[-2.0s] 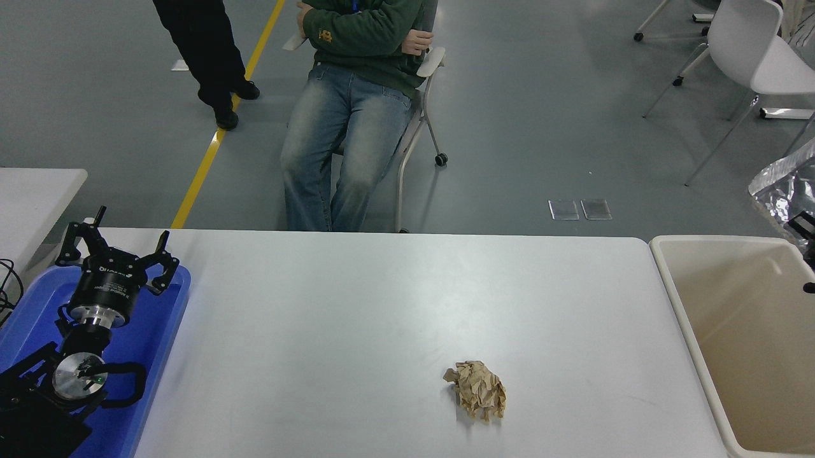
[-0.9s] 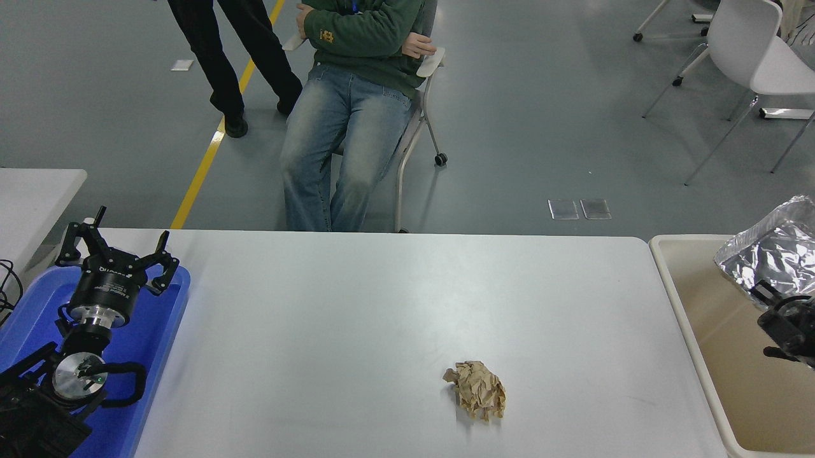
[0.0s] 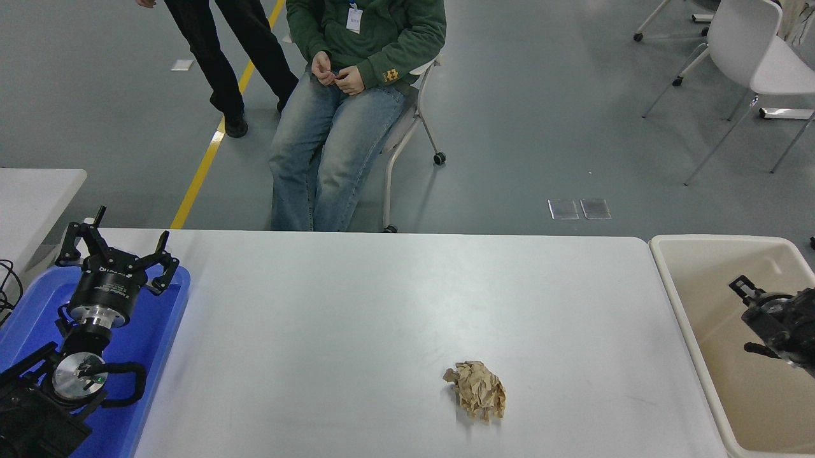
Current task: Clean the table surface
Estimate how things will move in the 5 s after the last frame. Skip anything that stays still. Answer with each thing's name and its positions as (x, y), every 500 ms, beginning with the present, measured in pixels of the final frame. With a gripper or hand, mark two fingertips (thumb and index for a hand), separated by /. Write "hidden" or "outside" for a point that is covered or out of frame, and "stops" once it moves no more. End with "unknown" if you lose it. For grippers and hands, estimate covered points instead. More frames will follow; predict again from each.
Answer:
right gripper: (735, 280)/(749, 318) (726, 252)/(744, 298) (710, 214)/(729, 264) (681, 181)/(700, 232) (632, 155)/(628, 210) (596, 149)/(572, 203) (579, 149)/(541, 196) (569, 152)/(523, 195) (570, 159)/(527, 203) (570, 172)/(526, 214) (584, 187)/(537, 225)

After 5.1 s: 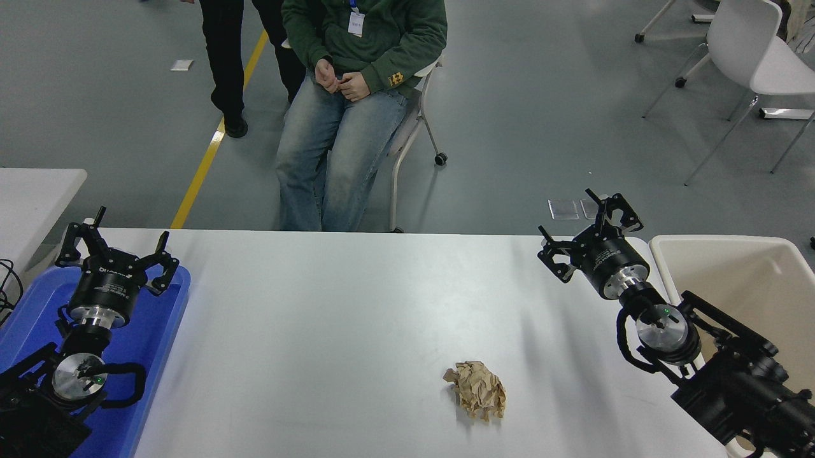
right gripper: (587, 190)/(539, 226) (591, 193)/(542, 228) (591, 192)/(542, 226) (596, 188)/(548, 225) (606, 173)/(568, 220) (607, 168)/(599, 223) (568, 229)/(592, 263) (533, 303)/(568, 316) (500, 346)/(524, 349) (484, 360)/(502, 361) (465, 381)/(482, 377)

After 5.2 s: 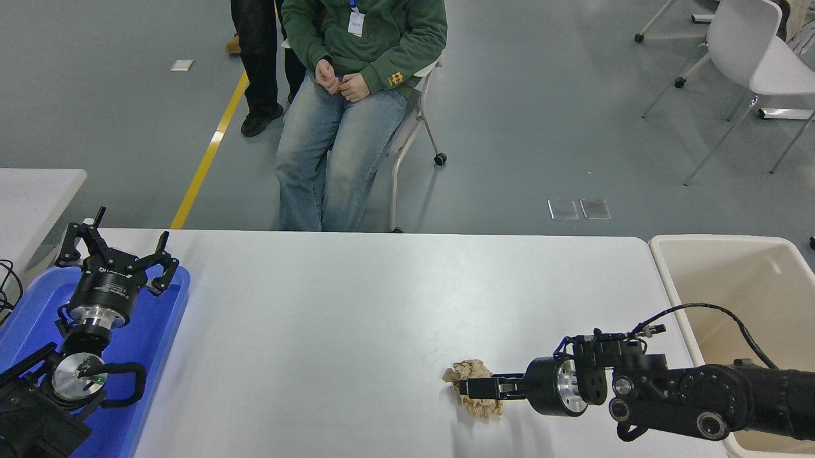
crumpled brown paper: (476, 388) (474, 385) (473, 386) (470, 387) (461, 389) (456, 387) (461, 371) (482, 329) (525, 274) (562, 243) (579, 229)
right gripper: (458, 388)/(474, 383) (456, 379)/(469, 376) (452, 381)/(462, 371) (451, 391)/(461, 373) (451, 402)/(467, 376) (453, 398)/(464, 378) (462, 377)/(462, 367) (480, 329)/(480, 322) (521, 273)/(522, 268) (557, 240)/(559, 235) (575, 225)/(577, 221)

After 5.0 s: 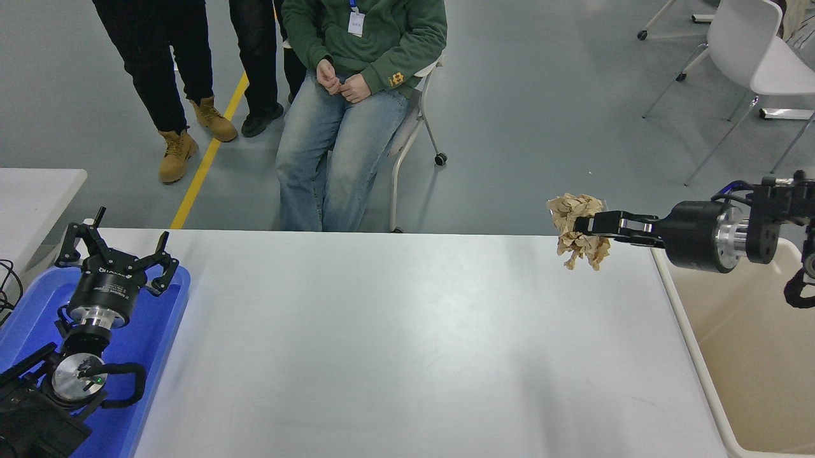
crumpled brown paper: (579, 229) (586, 225) (627, 206) (710, 184) (765, 197) (765, 216) (772, 232) (779, 247) (772, 251) hidden hidden
right gripper: (574, 225)/(577, 221) (582, 221)/(584, 217) (621, 202)/(624, 198) (705, 181)/(708, 178) (760, 190)/(760, 195) (754, 204)/(752, 210) (762, 217)/(761, 224) (770, 229)/(768, 238) (768, 228)/(773, 248) (761, 219)/(781, 262) (738, 211)/(760, 258)

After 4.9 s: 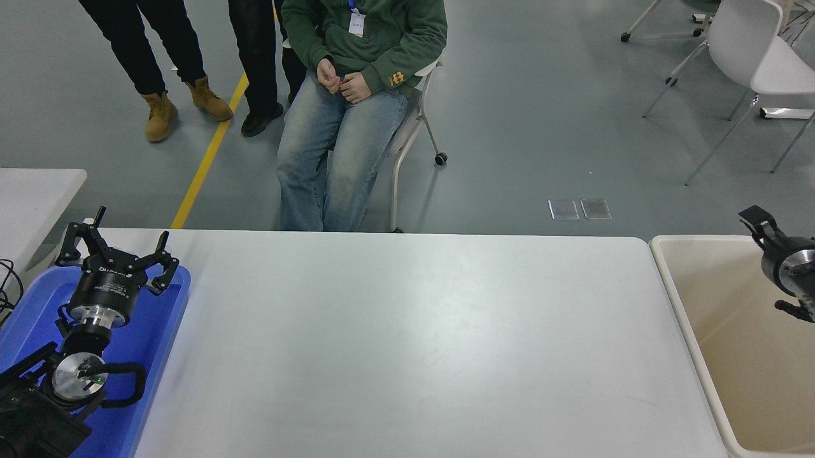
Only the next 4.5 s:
right gripper: (742, 212)/(765, 260) (703, 197)/(720, 249) (642, 186)/(643, 237) (600, 185)/(579, 236) (573, 186)/(539, 232) (558, 188)/(518, 230) (560, 186)/(519, 229) (576, 182)/(538, 226) (598, 184)/(559, 228) (614, 191)/(569, 233)
left hand: (339, 83)/(335, 93) (340, 83)/(336, 93) (296, 111)/(277, 121) (279, 139)/(254, 145) (265, 155)/(240, 151) (278, 161)/(256, 156) (331, 166)/(312, 162) (396, 176)/(381, 178) (443, 178)/(431, 182) (461, 182)/(450, 186)
right hand: (345, 78)/(340, 87) (345, 80)/(340, 89) (345, 128)/(325, 132) (317, 139)/(308, 160) (299, 160)/(290, 180) (308, 166)/(299, 184) (387, 171)/(374, 184) (508, 185)/(494, 197) (590, 186)/(579, 195) (624, 177)/(615, 183)

